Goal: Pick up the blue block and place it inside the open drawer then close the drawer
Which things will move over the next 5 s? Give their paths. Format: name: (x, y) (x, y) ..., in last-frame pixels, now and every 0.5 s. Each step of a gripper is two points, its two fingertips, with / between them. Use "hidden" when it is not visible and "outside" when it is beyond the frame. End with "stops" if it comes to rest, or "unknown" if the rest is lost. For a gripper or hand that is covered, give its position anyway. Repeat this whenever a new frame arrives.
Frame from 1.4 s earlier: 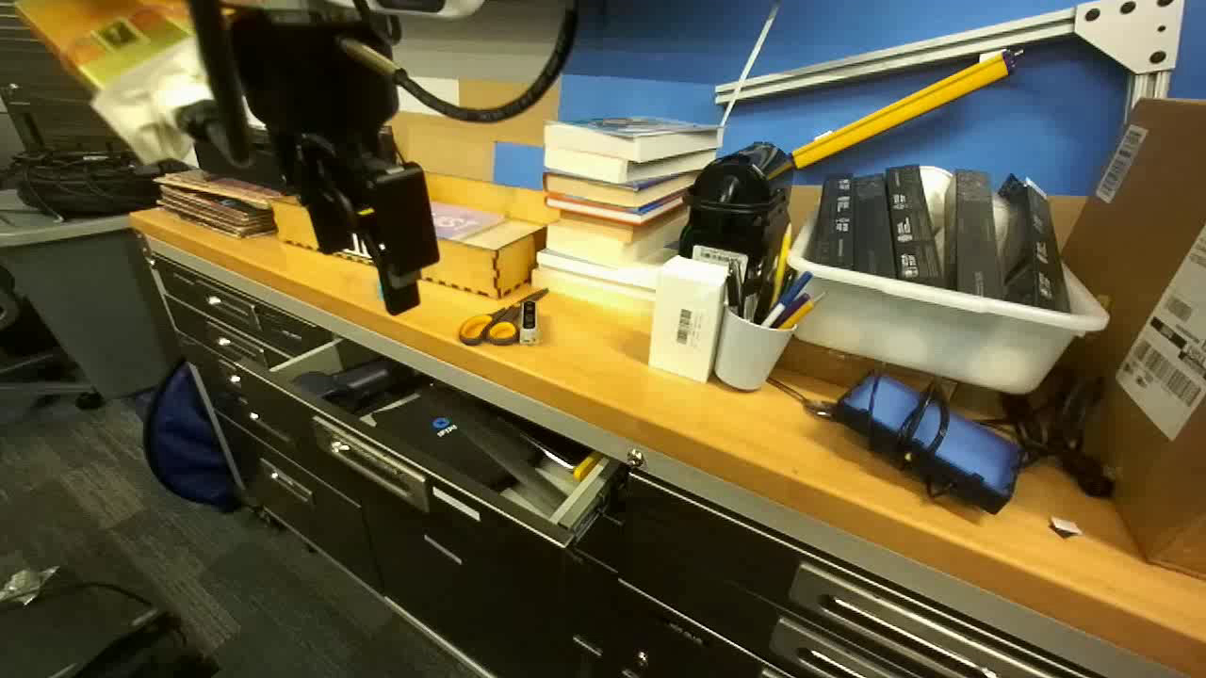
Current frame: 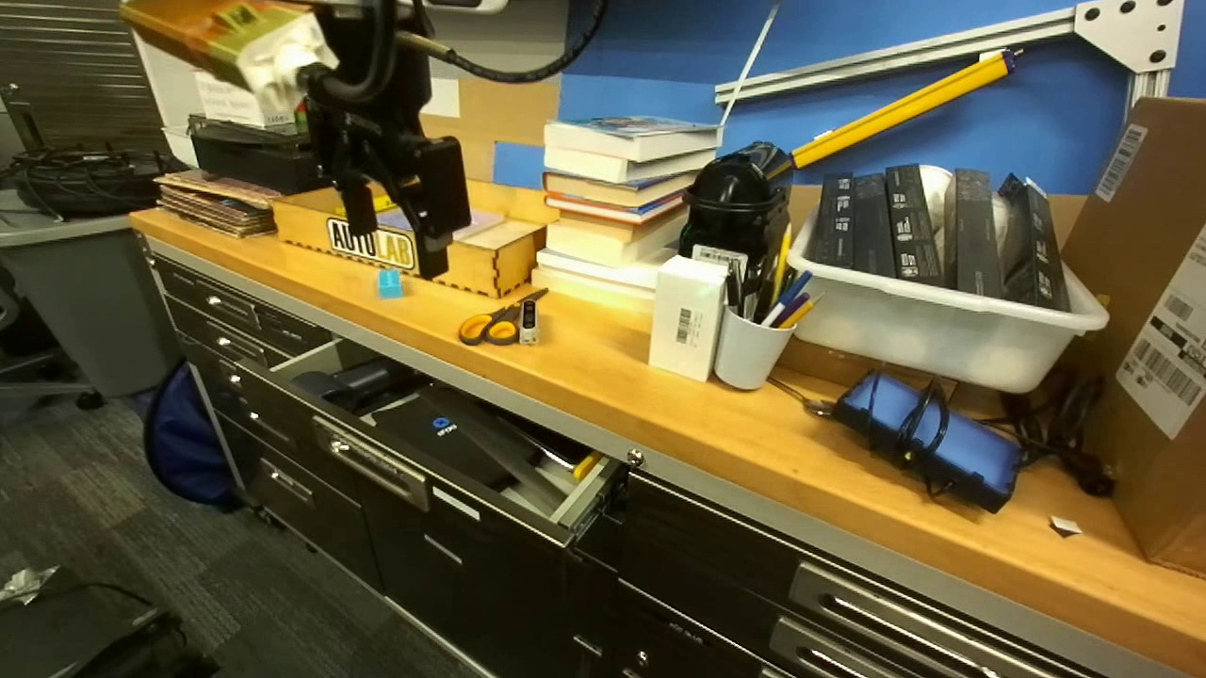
blue block: (392, 283) (392, 283) (392, 283) (392, 283) (392, 283) (392, 283) (394, 283) (402, 283) (423, 301) (439, 352) (457, 401)
gripper: (434, 276)/(369, 238) (469, 238)/(406, 227) (451, 257)/(392, 250) (420, 259)/(366, 255) (428, 270)/(376, 270) (424, 277)/(372, 275) (423, 289)/(372, 287) (410, 295)/(389, 293) (430, 309)/(409, 306) (433, 364)/(412, 355) (452, 419)/(431, 397)

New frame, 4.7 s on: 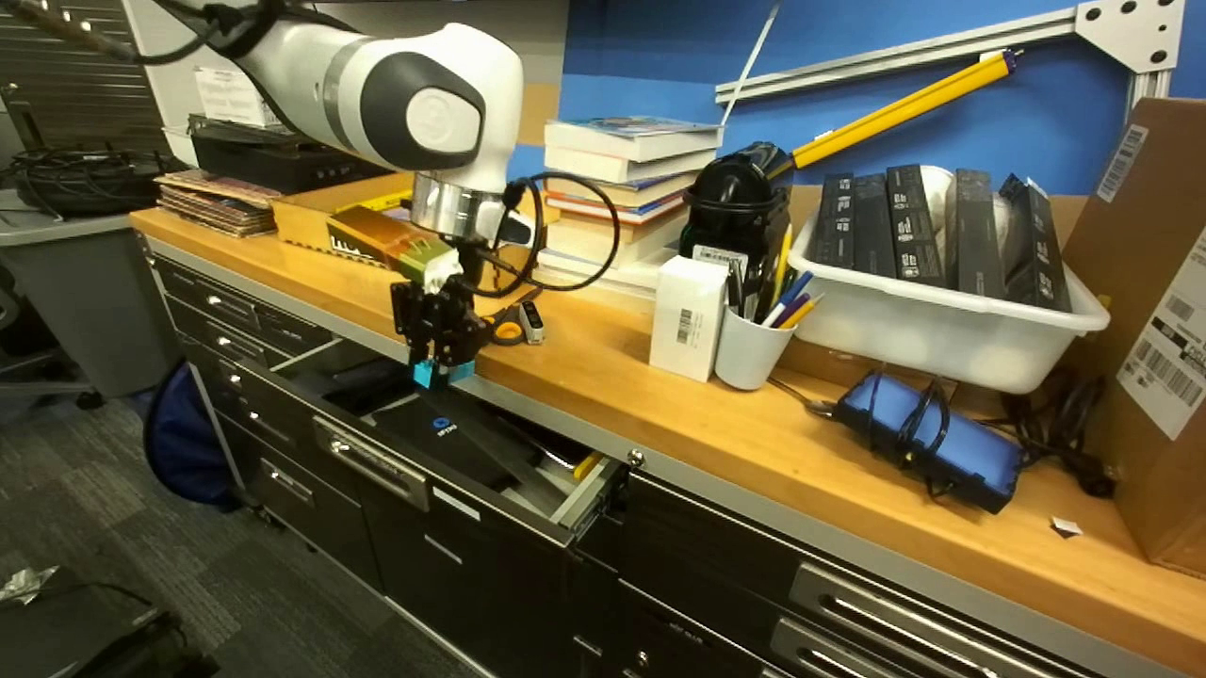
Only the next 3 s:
blue block: (443, 371) (461, 409) (472, 436) (475, 443) hidden hidden hidden
black drawer with metal handle: (443, 443) (443, 443) (443, 443) (443, 443) (460, 433) (472, 426) (473, 426)
gripper: (437, 392)/(418, 380) (460, 421)/(432, 388) (439, 464)/(399, 415) (404, 525)/(374, 468) (451, 500)/(432, 445) (484, 486)/(473, 432) (483, 425)/(459, 377)

